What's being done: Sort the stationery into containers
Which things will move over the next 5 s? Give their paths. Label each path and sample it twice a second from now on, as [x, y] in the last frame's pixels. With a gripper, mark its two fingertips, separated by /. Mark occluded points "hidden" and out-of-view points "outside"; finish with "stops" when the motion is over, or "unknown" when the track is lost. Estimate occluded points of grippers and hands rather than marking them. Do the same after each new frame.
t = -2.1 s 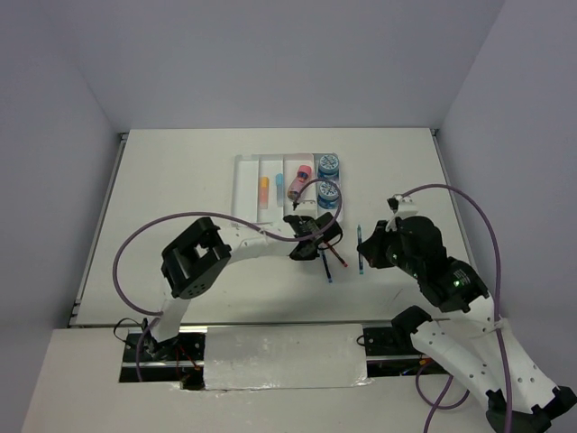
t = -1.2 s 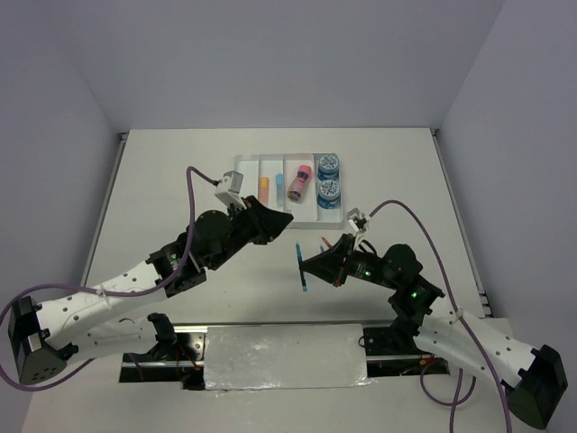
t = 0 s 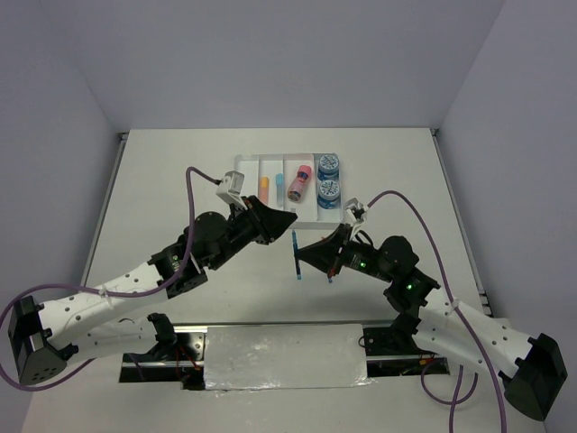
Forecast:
light blue pen: [296, 254] [296, 251] [295, 246] [293, 241] [290, 239] [288, 238] [285, 237] [285, 240] stops
clear pen cap: [293, 215] [294, 216] [291, 209] [285, 206] [283, 203] [280, 202] stops
robot's left gripper: [291, 214]/[295, 214] [292, 215]/[296, 215] [291, 211]/[294, 211] [284, 206]/[288, 207] [282, 204]/[286, 204] [279, 201]/[282, 201] [276, 202]/[279, 201] stops
robot's right gripper: [296, 251]/[296, 251] [295, 247]/[295, 247] [295, 241]/[295, 241] [294, 237]/[294, 237] [290, 234]/[290, 234] [287, 232]/[287, 232] [285, 232]/[285, 232] [285, 235]/[285, 235] [284, 238]/[284, 238] stops

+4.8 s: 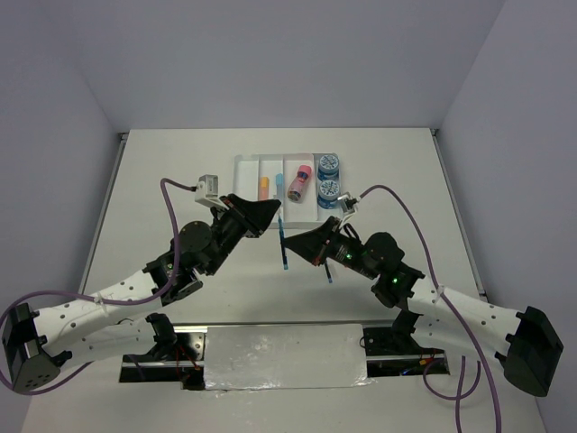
light blue pen: [283, 244] [282, 244] [282, 241] [282, 238] [281, 237] [281, 234] [282, 231] stops
robot's left gripper: [275, 201]/[278, 200] [275, 201]/[278, 201] [276, 202]/[279, 202] [276, 202]/[279, 202] [276, 203]/[280, 203] [277, 202]/[281, 202] [279, 201]/[285, 202] [279, 207]/[292, 210] [284, 209]/[287, 210] stops
robot's right gripper: [283, 239]/[283, 239] [282, 240]/[282, 240] [282, 237]/[282, 237] [282, 233]/[282, 233] [281, 233]/[281, 233] [282, 230]/[282, 230] [282, 229]/[282, 229] [283, 224]/[283, 224] [282, 223]/[282, 223] [271, 234]/[276, 227] [269, 234]/[269, 234]

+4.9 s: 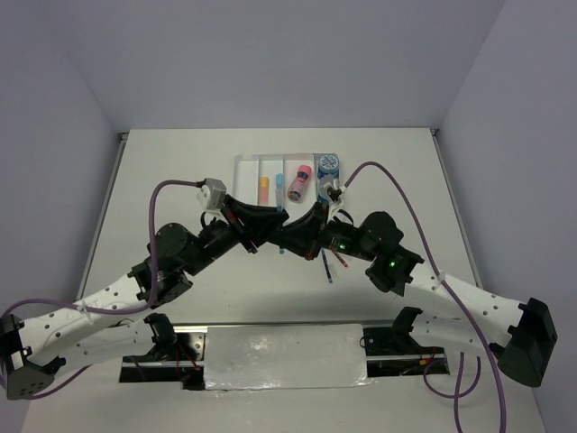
light blue pen: [280, 226] [282, 225] [284, 225] [287, 222] [290, 219] [288, 218] [285, 219] [282, 226] [281, 229] [281, 231] [283, 225]
robot's left gripper: [285, 211]/[287, 213] [278, 193]/[299, 213] [275, 185]/[292, 194] [283, 189]/[287, 191] [290, 190]/[293, 192] [285, 189]/[288, 190] [277, 194]/[279, 194] [267, 196]/[271, 197] [250, 185]/[275, 195] [262, 184]/[276, 190] [283, 196]/[287, 198]
robot's right gripper: [269, 234]/[269, 234] [272, 233]/[273, 232] [274, 235]/[275, 233] [275, 231]/[276, 230] [281, 229]/[283, 228] [280, 224]/[281, 223] [277, 230]/[279, 228] [275, 232]/[276, 230] [273, 237]/[274, 236] [273, 242]/[274, 240] [275, 235]/[276, 233]

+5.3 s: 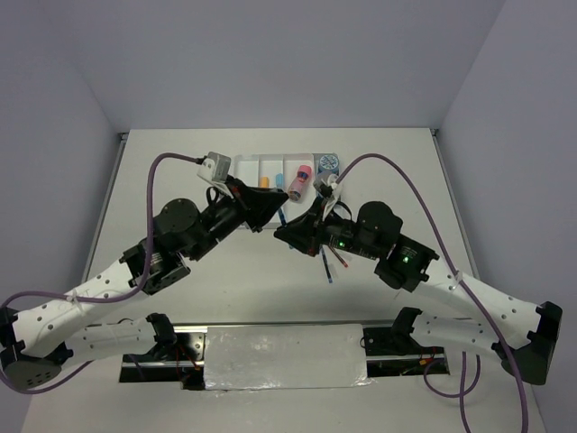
light blue pen: [284, 222] [280, 227] [250, 213] [238, 175] [243, 194] [236, 198] stops
clear pen cap: [276, 194] [270, 202] [243, 190] hidden hidden [239, 181] stops
robot's left gripper: [286, 195]/[288, 196] [279, 201]/[281, 201] [158, 167]/[192, 146] [155, 219]/[192, 209] [155, 221]/[191, 212] [156, 222]/[193, 214] [195, 234]/[230, 236] [206, 247]/[240, 252] [207, 250]/[240, 256] [208, 250]/[240, 256] [216, 249]/[248, 254]
robot's right gripper: [275, 230]/[276, 229] [274, 236]/[275, 234] [247, 228]/[249, 227] [233, 181]/[235, 182] [237, 198]/[247, 200] [248, 198]/[260, 197] [325, 251]/[336, 249] [330, 264]/[339, 262] [330, 268]/[337, 266] [330, 270]/[336, 268] [326, 267]/[329, 266]

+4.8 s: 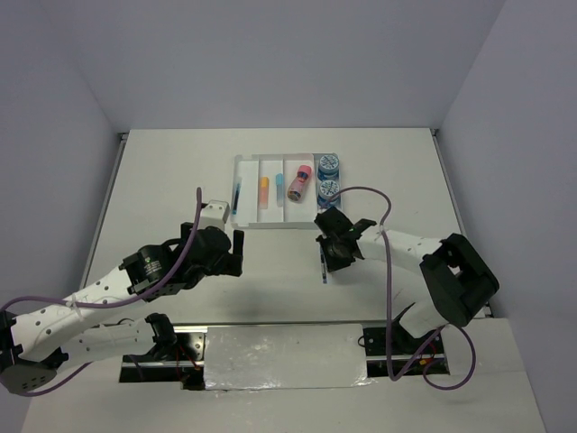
dark blue pen: [323, 264] [319, 264] [319, 264] [319, 264] [313, 267] [296, 254] [292, 251] [293, 250] [293, 247] [292, 244] [286, 245]
clear pen cap: [331, 272] hidden hidden hidden hidden [342, 222] [322, 214] [308, 208] [305, 209] [300, 213] [293, 216]
robot's left gripper: [208, 250]/[241, 256] [245, 252]/[276, 254] [308, 259]/[336, 259] [306, 264]/[327, 265] [315, 266]/[315, 266] [297, 257]/[297, 257] [289, 247]/[289, 247] [292, 252]/[292, 252] [293, 247]/[293, 247] [291, 244]/[291, 244] [286, 245]/[286, 245]
robot's right gripper: [329, 270]/[332, 269] [342, 238]/[345, 238] [381, 227]/[384, 228] [380, 231]/[383, 231] [369, 233]/[372, 233] [346, 227]/[348, 227] [320, 211]/[321, 209] [308, 203]/[309, 202] [304, 205]/[305, 204] [301, 210]/[302, 209] [292, 216]/[293, 215]

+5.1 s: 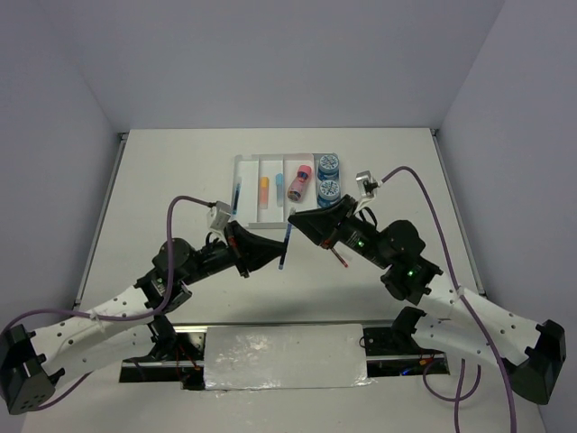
dark blue pen: [285, 245] [288, 246] [289, 237] [292, 238] [292, 238] [292, 239] [294, 242] [294, 240] [293, 237] [278, 241] [270, 239]
robot's left gripper: [284, 245]/[284, 245] [288, 247]/[288, 247] [288, 239]/[288, 239] [291, 241]/[291, 241] [297, 243]/[299, 251] [297, 248]/[298, 250] [301, 253]/[302, 254] [300, 249]/[301, 250] [299, 245]/[299, 246] [277, 250]/[278, 251] [274, 247]/[275, 248]
robot's right gripper: [289, 217]/[290, 215] [289, 221]/[290, 219] [284, 235]/[287, 232] [286, 233]/[287, 232] [286, 235]/[286, 233] [284, 239]/[289, 230] [295, 209]/[308, 195] [291, 208]/[305, 201] [292, 207]/[294, 206] [277, 221]/[279, 221] [267, 213]/[270, 212]

